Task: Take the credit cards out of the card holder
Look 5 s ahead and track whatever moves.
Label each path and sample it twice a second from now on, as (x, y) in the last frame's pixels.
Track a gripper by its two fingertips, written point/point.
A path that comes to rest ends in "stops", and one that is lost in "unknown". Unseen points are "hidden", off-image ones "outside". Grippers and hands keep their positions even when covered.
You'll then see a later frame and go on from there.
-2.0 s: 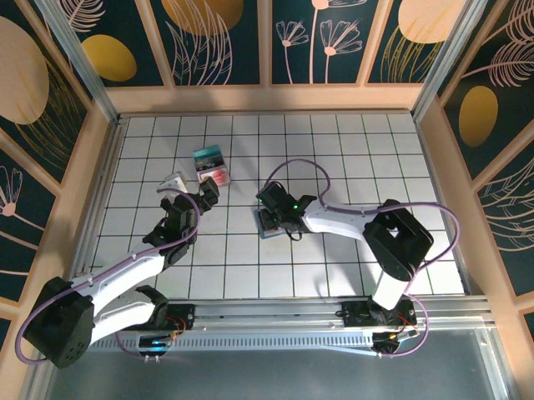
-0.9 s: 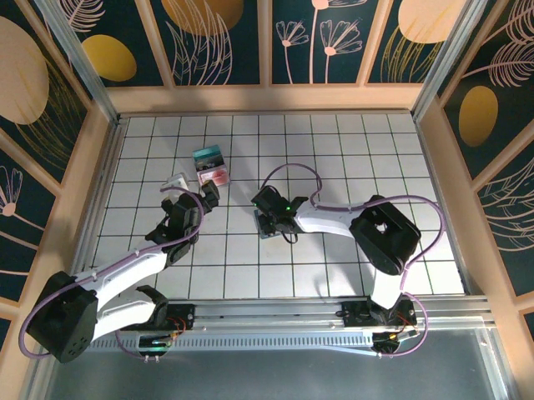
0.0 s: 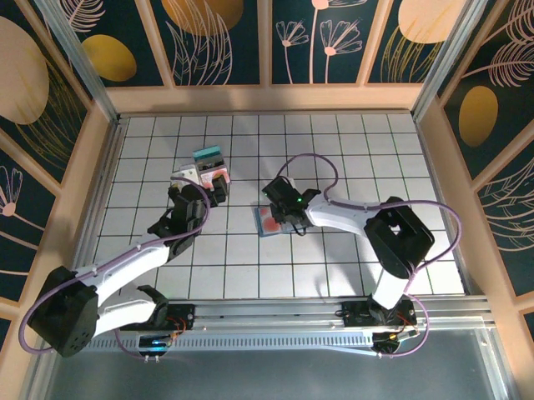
robot's left gripper: (186, 182)/(216, 176) (217, 190)/(248, 193) (226, 206)/(255, 212) (230, 210)/(258, 216) (230, 213)/(258, 218) (230, 213)/(258, 218) stops
robot's right gripper: (280, 211)/(290, 210) (296, 216)/(304, 215) (299, 210)/(305, 209) (286, 206)/(293, 206) (278, 213)/(283, 213) (279, 212)/(285, 213) (278, 215)/(284, 215) stops

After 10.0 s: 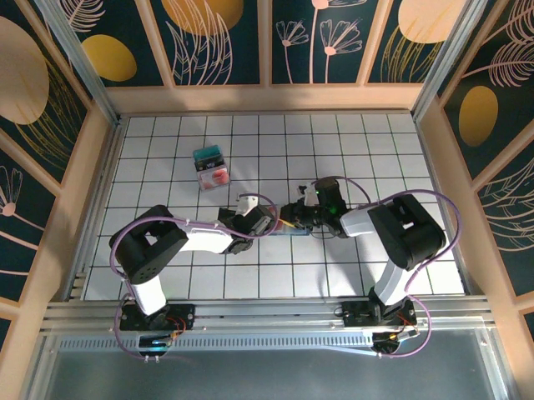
red and white credit card: (276, 219) (279, 217) (282, 217) (288, 214) (303, 206) (303, 187) (296, 180) (288, 175) (284, 177) (285, 175) (261, 168)
robot's left gripper: (228, 211)/(256, 216) (228, 211)/(256, 216) (229, 211)/(256, 216) (228, 211)/(256, 216) (229, 210)/(257, 215) (237, 184)/(268, 184) (248, 176)/(272, 177) (265, 173)/(281, 177) (275, 174)/(282, 177) (281, 174)/(281, 174) (260, 169)/(260, 169)
robot's right gripper: (277, 216)/(280, 218) (282, 214)/(284, 216) (285, 215)/(285, 215) (293, 214)/(293, 214) (303, 207)/(304, 207) (308, 190)/(308, 191) (299, 177)/(299, 177) (293, 178)/(293, 178) (290, 179)/(290, 179) (290, 179)/(291, 178) (295, 178)/(304, 176)

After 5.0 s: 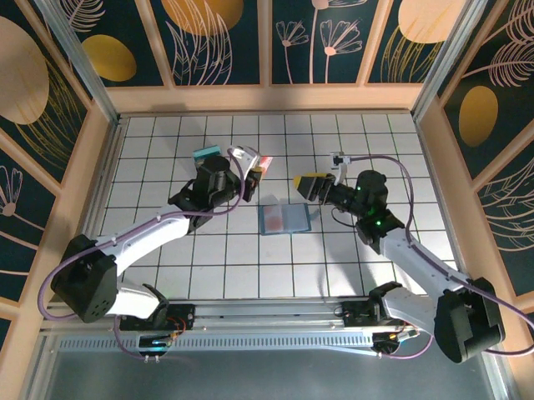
red and white credit card: (261, 168) (231, 156) (215, 172) (214, 175) stops
robot's left gripper: (260, 169)/(260, 169) (230, 162)/(230, 162) (213, 165)/(213, 165) (213, 171)/(213, 171) (213, 172)/(213, 172) (212, 168)/(214, 173) (210, 163)/(213, 169) (197, 141)/(217, 164) (184, 146)/(213, 154) (175, 175)/(203, 168) (177, 180)/(204, 171)
robot's right gripper: (295, 178)/(304, 176) (306, 176)/(324, 178) (312, 174)/(332, 177) (314, 171)/(335, 175) (315, 171)/(336, 176) (315, 171)/(336, 176) (314, 174)/(333, 178) (294, 193)/(310, 193) (272, 214)/(287, 211) (263, 222)/(278, 218) (264, 226)/(281, 221)

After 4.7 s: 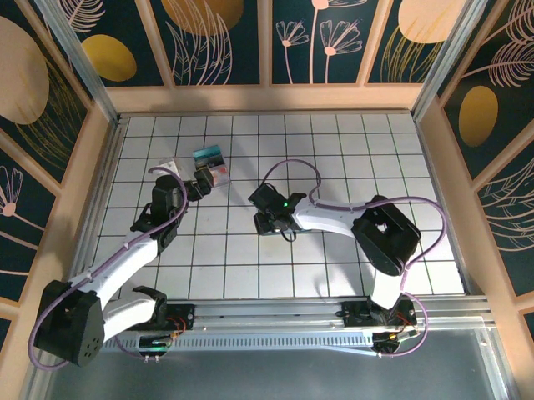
robot's left gripper: (176, 179)/(203, 170) (177, 180)/(204, 171) (177, 179)/(204, 171) (176, 177)/(203, 169) (174, 175)/(202, 167) (192, 174)/(222, 173) (222, 188)/(251, 195) (230, 202)/(258, 208) (232, 209)/(260, 212) stops
robot's right gripper: (263, 224)/(279, 220) (266, 227)/(280, 223) (271, 224)/(277, 222) (276, 217)/(282, 216) (284, 212)/(292, 211) (303, 215)/(310, 215) (310, 214)/(315, 214) (303, 205)/(308, 206) (284, 213)/(289, 214) (279, 215)/(285, 216) (279, 216)/(286, 217)

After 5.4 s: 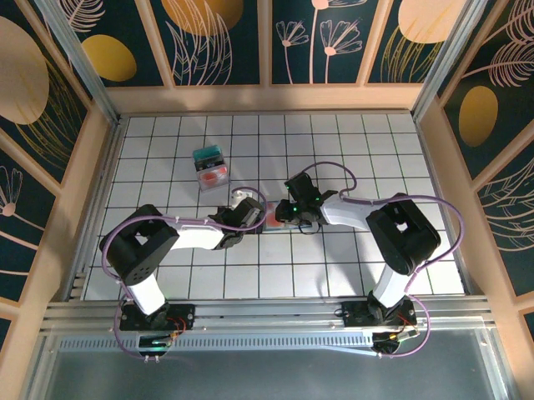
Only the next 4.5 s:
robot's right gripper: (279, 216)/(285, 217) (277, 216)/(283, 217) (275, 216)/(281, 217) (274, 216)/(278, 218) (270, 212)/(275, 215) (269, 213)/(273, 215) (271, 213)/(274, 215) (276, 210)/(278, 212) (279, 210)/(281, 212) (283, 212)/(284, 212)

